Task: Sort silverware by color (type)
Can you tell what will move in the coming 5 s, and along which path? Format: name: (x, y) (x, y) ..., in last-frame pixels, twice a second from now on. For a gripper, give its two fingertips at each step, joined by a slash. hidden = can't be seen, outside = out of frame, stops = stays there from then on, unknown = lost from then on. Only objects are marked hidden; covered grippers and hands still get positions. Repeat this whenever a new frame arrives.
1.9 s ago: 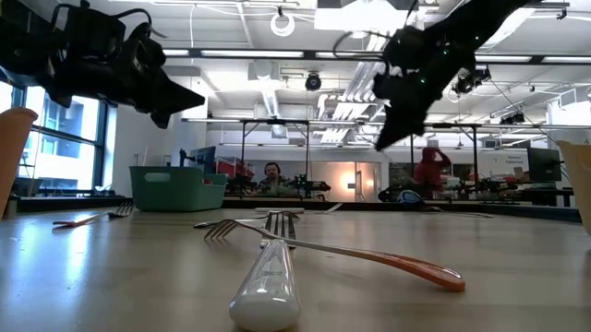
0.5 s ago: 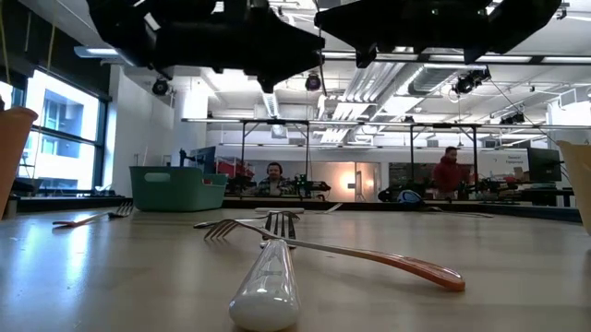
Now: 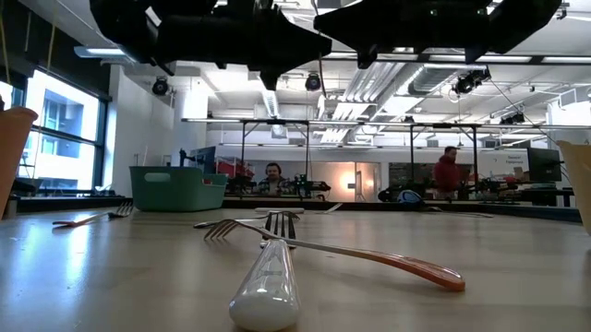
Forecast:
orange-handled fork: (319, 48) (284, 63) (95, 48) hidden hidden hidden hidden hidden hidden hidden hidden
orange plastic basket: (11, 160) (11, 160) (11, 160) (11, 160) (11, 160) (15, 172) (20, 177) stops
robot's left gripper: (331, 46)/(331, 44) (298, 59)/(298, 59) outside outside outside outside outside outside outside (184, 103)/(184, 103) (220, 113)/(220, 113)
robot's right gripper: (315, 23)/(315, 23) (315, 40)/(317, 45) (317, 58)/(319, 62) (319, 67)/(320, 67) (320, 71)/(320, 71) (320, 72)/(321, 72) (321, 73)/(321, 73) (322, 78)/(322, 78) (323, 86)/(324, 86) (324, 96)/(324, 96) (328, 141)/(328, 141)

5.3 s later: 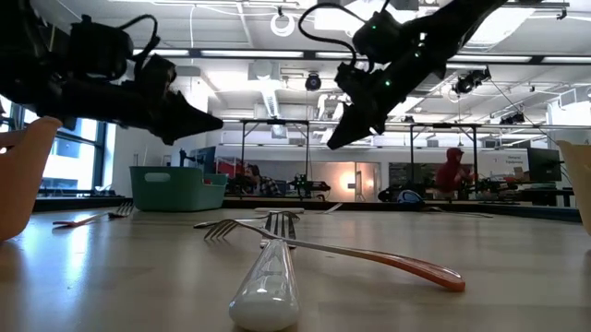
white-handled fork: (296, 209) (296, 209) (296, 209) (296, 209) (293, 209) (285, 210) (278, 211) (272, 211) (271, 211) stops
robot's left gripper: (224, 124)/(224, 124) (254, 141)/(254, 141) (277, 177)/(280, 176) (272, 199)/(276, 199) (263, 209)/(265, 211) (249, 213)/(249, 214) (248, 196)/(249, 197) (247, 217)/(251, 219) (247, 213)/(247, 213) (253, 191)/(253, 191) (271, 202)/(274, 203)
robot's right gripper: (329, 145)/(330, 146) (324, 141)/(324, 141) (328, 134)/(328, 134) (332, 122)/(332, 122) (331, 119)/(331, 119) (330, 116)/(330, 116) (328, 111)/(328, 111) (326, 105)/(326, 105) stops

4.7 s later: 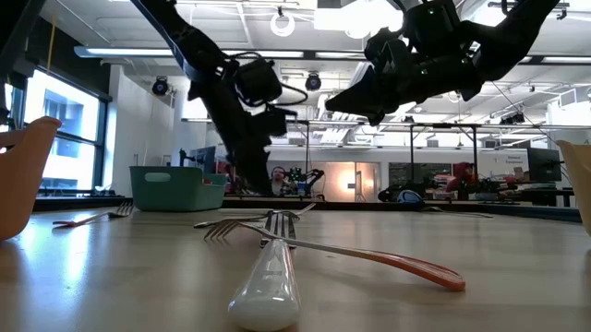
white-handled fork: (267, 211) (265, 211) (257, 211) (244, 210) (241, 210) (241, 210) (243, 210) (247, 209) stops
robot's left gripper: (267, 193)/(269, 194) (269, 209)/(272, 211) (253, 222)/(253, 223) (252, 185)/(252, 185) (255, 208)/(257, 209) (250, 220)/(250, 221) (265, 199)/(265, 199) (257, 157)/(257, 157) (251, 164)/(251, 164) (258, 200)/(255, 202) (252, 216)/(251, 217)

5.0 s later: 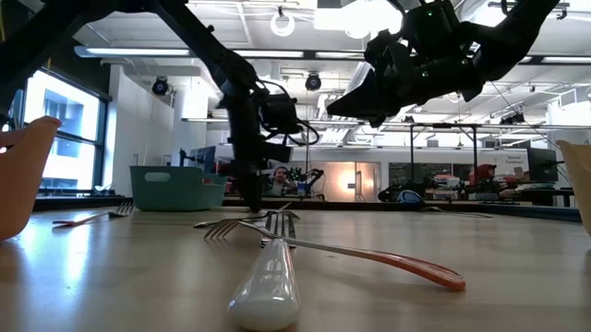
white-handled fork: (248, 208) (248, 208) (255, 191) (231, 150) (192, 160) hidden hidden hidden hidden hidden hidden
robot's left gripper: (252, 216)/(251, 217) (251, 214)/(250, 214) (265, 188)/(265, 188) (249, 147)/(249, 147) (202, 155)/(202, 155) (189, 173)/(190, 173) (205, 131)/(206, 131) (183, 127)/(183, 127) stops
robot's right gripper: (328, 110)/(328, 110) (328, 110)/(328, 110) (328, 111)/(328, 111) (329, 114)/(329, 114) (329, 114)/(329, 114) (329, 115)/(329, 115) (353, 152)/(353, 152) (416, 176)/(424, 174) (450, 205)/(461, 203) (450, 205)/(461, 204) (439, 205)/(451, 203)

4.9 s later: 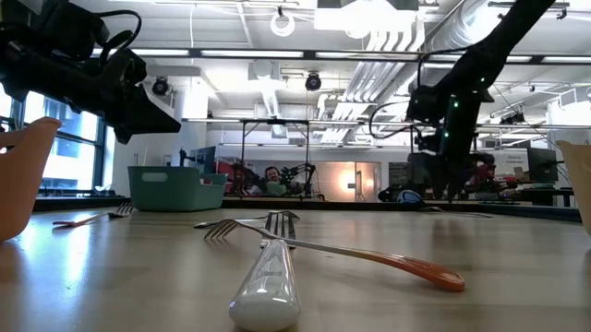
plain metal fork: (456, 213) (449, 213) (409, 196) (327, 141) (287, 68) (284, 49) (282, 46) (203, 43) hidden hidden (266, 15)
robot's left gripper: (180, 127)/(180, 127) (180, 128)/(180, 127) (174, 121)/(174, 120) (183, 108)/(181, 103) (222, 78)/(218, 63) (286, 50)/(286, 36) (293, 31)/(293, 30) (235, 41)/(235, 41) outside outside outside
robot's right gripper: (437, 198)/(449, 196) (439, 215)/(443, 215) (409, 203)/(409, 203) (317, 138)/(317, 138) (280, 44)/(280, 44) (278, 16)/(278, 16) (278, 17)/(278, 17) (283, 25)/(284, 35) (293, 47)/(293, 49) (298, 18)/(297, 27) outside

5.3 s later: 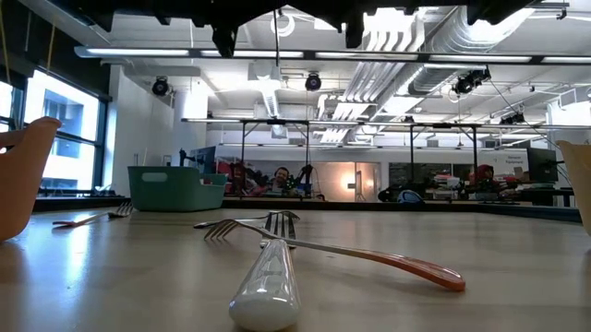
plain metal fork: (275, 19) (278, 16) (280, 14) (281, 11) (284, 6) hidden hidden hidden hidden hidden hidden
robot's left gripper: outside outside outside outside (284, 30)/(284, 21) (281, 34)/(281, 34) (281, 33)/(281, 32) (269, 57)/(269, 56) (248, 97)/(244, 95) (276, 172)/(249, 172) (280, 219)/(255, 230)
robot's right gripper: outside outside outside outside outside (483, 15)/(483, 15) outside outside (544, 52)/(543, 53) (440, 80)/(440, 80) (437, 79)/(437, 79)

